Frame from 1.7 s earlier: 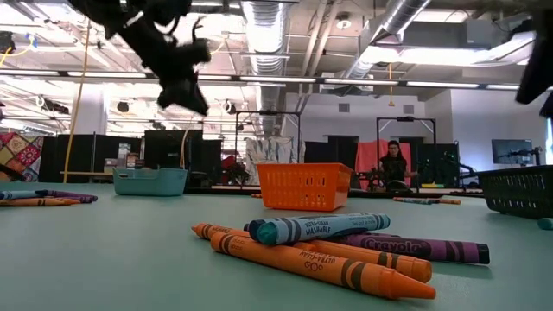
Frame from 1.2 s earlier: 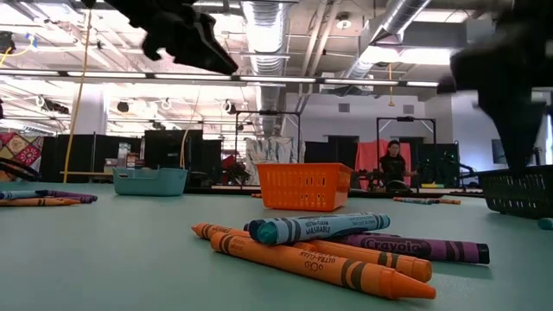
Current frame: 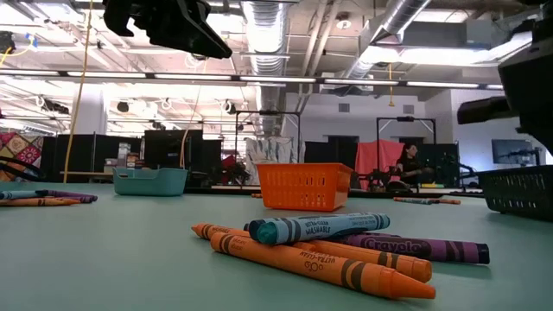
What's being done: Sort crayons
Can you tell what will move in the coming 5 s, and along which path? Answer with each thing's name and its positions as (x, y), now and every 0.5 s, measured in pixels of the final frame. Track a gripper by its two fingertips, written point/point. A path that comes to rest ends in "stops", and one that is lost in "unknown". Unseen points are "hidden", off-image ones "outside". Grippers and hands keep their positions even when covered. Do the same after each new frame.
teal crayon: hidden hidden hidden hidden (375, 23) hidden hidden hidden hidden hidden (271, 9)
robot's left gripper: (232, 53)/(226, 54) (228, 47)/(221, 47) (228, 46)/(221, 46) (232, 17)/(224, 14) outside outside outside outside outside outside outside
robot's right gripper: outside outside outside (464, 98)/(464, 98) outside outside outside outside outside outside outside

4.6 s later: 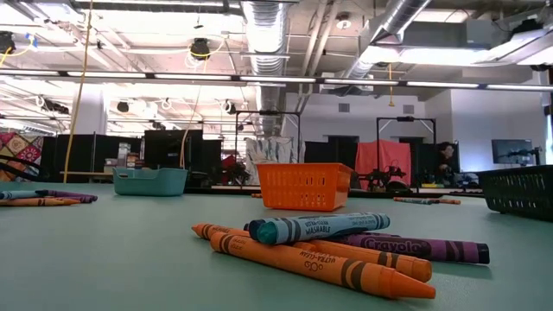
teal crayon: hidden (271, 9) (235, 86) (192, 143) (175, 151) hidden hidden hidden hidden hidden hidden
robot's left gripper: outside (288, 18)/(288, 18) (249, 116)/(249, 116) (195, 150)/(195, 151) (165, 159)/(165, 159) (155, 167)/(155, 169) (156, 164)/(156, 167) (178, 125)/(180, 128) (208, 97)/(207, 97) (227, 94)/(222, 95) (242, 96)/(237, 97)
robot's right gripper: outside outside (389, 14)/(388, 11) (429, 54)/(428, 49) (431, 52)/(431, 48) (430, 48)/(431, 47) (433, 48)/(433, 46) (496, 77)/(484, 74) outside outside outside

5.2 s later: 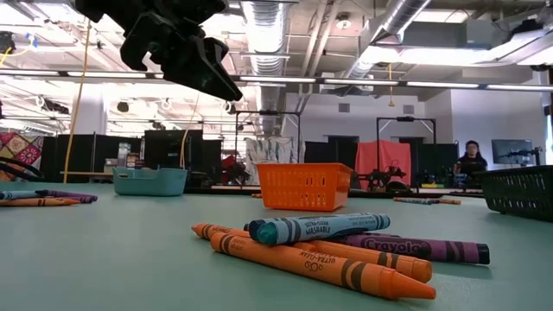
orange crayon: hidden hidden hidden hidden (512, 118) (470, 117) (399, 114) (328, 112) hidden hidden hidden
robot's left gripper: (241, 96)/(236, 97) (241, 95)/(235, 96) (243, 92)/(238, 93) (242, 93)/(237, 93) (240, 90)/(233, 88) (230, 131)/(217, 131) (209, 132)/(190, 135) stops
robot's right gripper: outside outside outside outside outside (373, 105)/(373, 105) (314, 109)/(314, 109) (311, 111)/(312, 111) (310, 110)/(315, 113) (311, 107)/(317, 111) (338, 82)/(339, 93)

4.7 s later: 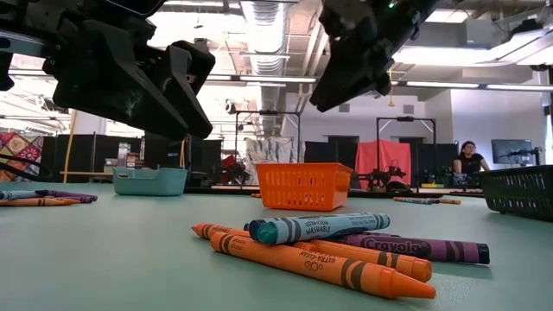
orange crayon: hidden hidden hidden hidden hidden hidden hidden hidden hidden (481, 79) (434, 98)
robot's left gripper: (207, 131)/(188, 133) (206, 131)/(187, 134) (206, 132)/(186, 134) (217, 135)/(201, 137) (219, 135)/(204, 137) (219, 134)/(204, 135) (223, 130)/(208, 131) (224, 129)/(209, 130) (225, 129)/(211, 131) (230, 131)/(216, 134) (230, 131)/(217, 134)
robot's right gripper: (313, 102)/(318, 107) (401, 56)/(393, 75) outside outside outside outside outside outside outside (520, 84)/(520, 84) (353, 83)/(353, 83)

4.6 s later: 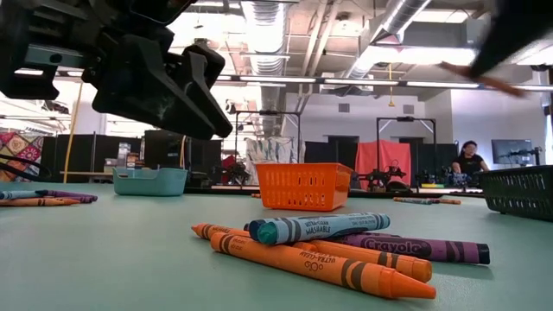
orange crayon: (481, 79) (422, 102) (363, 126) (303, 149) hidden hidden hidden hidden hidden hidden hidden
robot's left gripper: (230, 131)/(216, 134) (230, 131)/(217, 133) (226, 137)/(213, 139) (218, 146)/(205, 148) (218, 147)/(205, 148) (216, 148)/(204, 150) (222, 140)/(209, 141) (228, 131)/(216, 131) (226, 118)/(211, 115) (222, 126)/(206, 123) (221, 127)/(205, 124)
robot's right gripper: (465, 79)/(465, 79) (343, 86)/(343, 86) (303, 123)/(304, 123) (299, 147)/(300, 147) (302, 151)/(309, 151) (325, 111)/(332, 114) outside outside outside outside outside

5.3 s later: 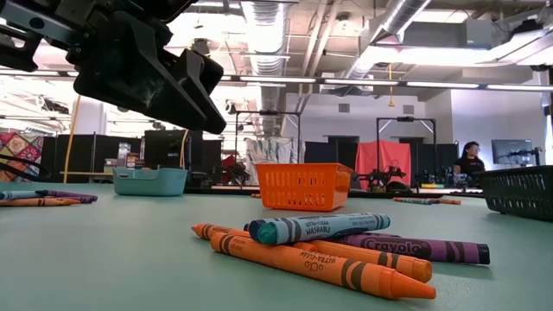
orange crayon: hidden hidden (480, 103) (352, 127) (313, 133) (311, 142) hidden hidden hidden hidden hidden
robot's left gripper: (221, 126)/(205, 124) (215, 140)/(199, 140) (187, 168)/(170, 171) (104, 126)/(83, 124) outside outside outside outside outside outside outside
robot's right gripper: outside outside (470, 108)/(470, 108) (355, 128)/(355, 128) (318, 134)/(318, 134) (315, 143)/(314, 142) (314, 145)/(309, 142) (316, 145)/(311, 142) stops

